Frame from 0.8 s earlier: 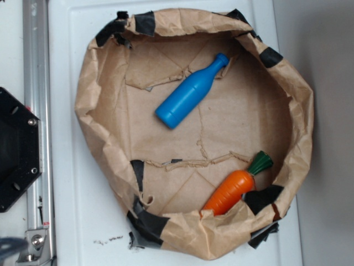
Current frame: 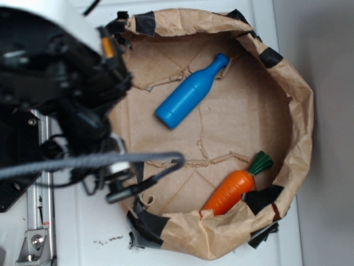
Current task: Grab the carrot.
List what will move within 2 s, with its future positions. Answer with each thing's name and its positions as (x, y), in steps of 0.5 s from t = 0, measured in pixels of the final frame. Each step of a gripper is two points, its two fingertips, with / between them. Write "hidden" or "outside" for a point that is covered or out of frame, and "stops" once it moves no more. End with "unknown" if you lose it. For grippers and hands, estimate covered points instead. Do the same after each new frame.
orange toy carrot: (235, 187) (235, 187) (235, 187) (230, 185) (223, 182)
black robot gripper: (115, 166)/(91, 141) (178, 164)/(154, 140) (222, 183)/(199, 159) (235, 198)/(213, 175) (232, 196)/(212, 176)

